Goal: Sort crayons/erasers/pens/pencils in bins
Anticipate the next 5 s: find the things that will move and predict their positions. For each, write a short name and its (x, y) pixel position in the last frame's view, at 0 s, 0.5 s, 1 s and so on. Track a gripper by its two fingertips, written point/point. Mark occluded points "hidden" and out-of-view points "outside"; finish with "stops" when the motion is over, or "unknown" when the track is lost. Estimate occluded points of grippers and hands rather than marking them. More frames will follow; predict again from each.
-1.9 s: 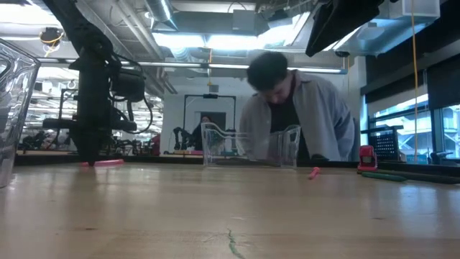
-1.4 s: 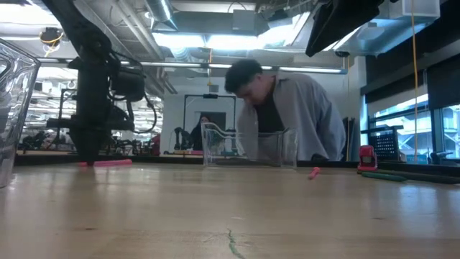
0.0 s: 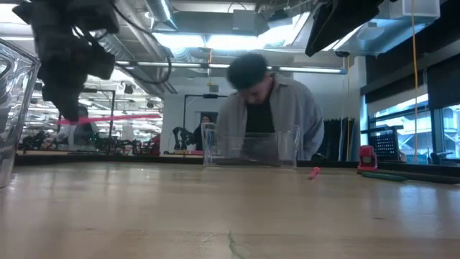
pink pen: (109, 119) (76, 57) (50, 7) hidden hidden hidden hidden hidden hidden hidden hidden
robot's left gripper: (74, 122)/(74, 122) (42, 91)/(42, 91) outside outside outside outside outside outside outside (12, 16)/outside (13, 16)/outside
robot's right gripper: (313, 50)/(308, 54) (313, 50)/(307, 54) (312, 50)/(306, 54) (321, 47)/(312, 53) (334, 34)/(321, 45) (334, 34)/(321, 45) (334, 34)/(321, 45) (316, 42)/(311, 51) (347, 72)/(352, 75) (362, 129)/(373, 129) (364, 155)/(374, 155)

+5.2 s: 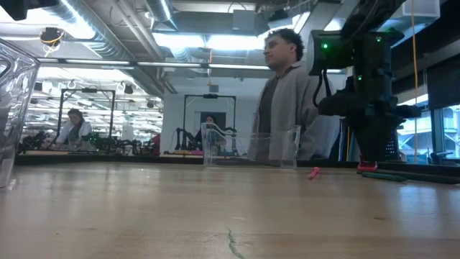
green crayon: (384, 176) (384, 176) (382, 177) (372, 174) (368, 141) (387, 71) hidden hidden hidden hidden hidden
robot's left gripper: (13, 16)/outside (13, 16)/outside (13, 16)/outside (13, 16)/outside (13, 16)/outside (41, 18)/(29, 7) outside outside stops
robot's right gripper: (368, 161)/(378, 161) (372, 182)/(382, 180) (374, 184)/(381, 183) (374, 184)/(376, 183) (340, 159)/(342, 159) (350, 102)/(352, 103) outside outside outside outside outside

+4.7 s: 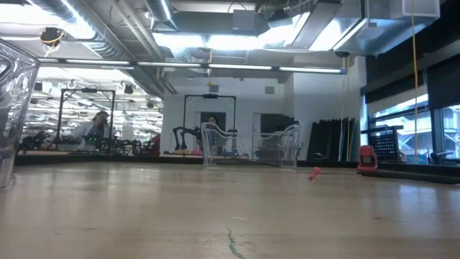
black pen: (410, 176) (410, 176) (410, 176) (410, 176) (410, 176) (410, 176) (379, 175) (326, 172) (274, 170) (264, 170) (264, 170)
robot's right gripper: outside outside (355, 82)/(362, 81) (359, 144)/(366, 142) (362, 171)/(370, 170) (370, 183)/(375, 182) (358, 174)/(361, 174) (297, 119)/(298, 119) (262, 73)/(263, 73) (266, 93)/(266, 93) (246, 110)/(246, 111)

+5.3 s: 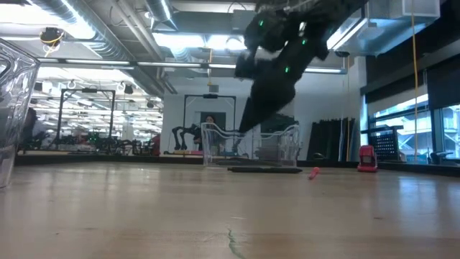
robot's right gripper: (240, 131)/(240, 131) (238, 170)/(239, 168) (240, 172)/(241, 171) (242, 172)/(242, 172) (242, 173)/(242, 173) (244, 175)/(244, 174) (244, 174)/(244, 174) (244, 175)/(245, 174) (257, 167)/(257, 167) (259, 176)/(260, 175) (261, 178)/(261, 177)

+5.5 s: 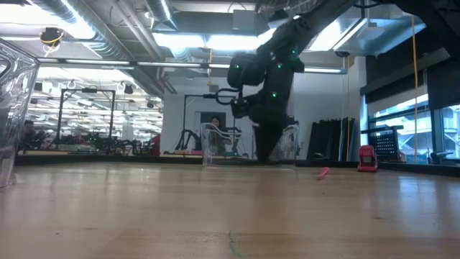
black pen: (264, 163) (254, 123) (248, 111) (248, 131) (244, 142) (240, 153) (238, 160) stops
robot's left gripper: outside outside outside (138, 4)/outside (138, 4)/outside (137, 5)/outside (137, 6)/outside (190, 27)/(193, 19) (248, 37)/(253, 30) (295, 82)/(301, 79) (313, 95)/(319, 92)
robot's right gripper: (260, 166)/(261, 166) (241, 118)/(241, 119) (241, 110)/(242, 110) (239, 131)/(240, 131) (243, 130)/(244, 129) (269, 90)/(268, 91) (309, 71)/(305, 75) (351, 70)/(345, 74) (360, 39)/(352, 46) (374, 46)/(366, 51) (388, 27)/(379, 33)

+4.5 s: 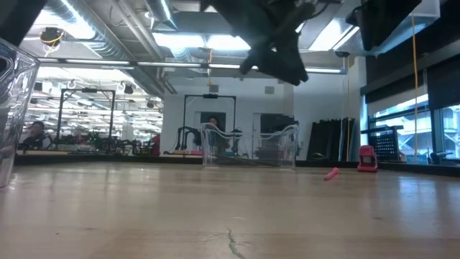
robot's left gripper: (295, 82)/(301, 79) (313, 95)/(319, 92) (326, 117)/(333, 116) (332, 133)/(340, 132) (335, 145)/(343, 143) (337, 144)/(345, 142) (329, 124)/(336, 122) (326, 133)/(342, 128) (323, 160)/(341, 158) (320, 170)/(338, 172) (306, 176)/(324, 181)
robot's right gripper: (374, 46)/(366, 51) (388, 27)/(379, 33) (390, 20)/(382, 27) (389, 19)/(382, 26) (380, 24)/(375, 30) (378, 26)/(373, 31) stops

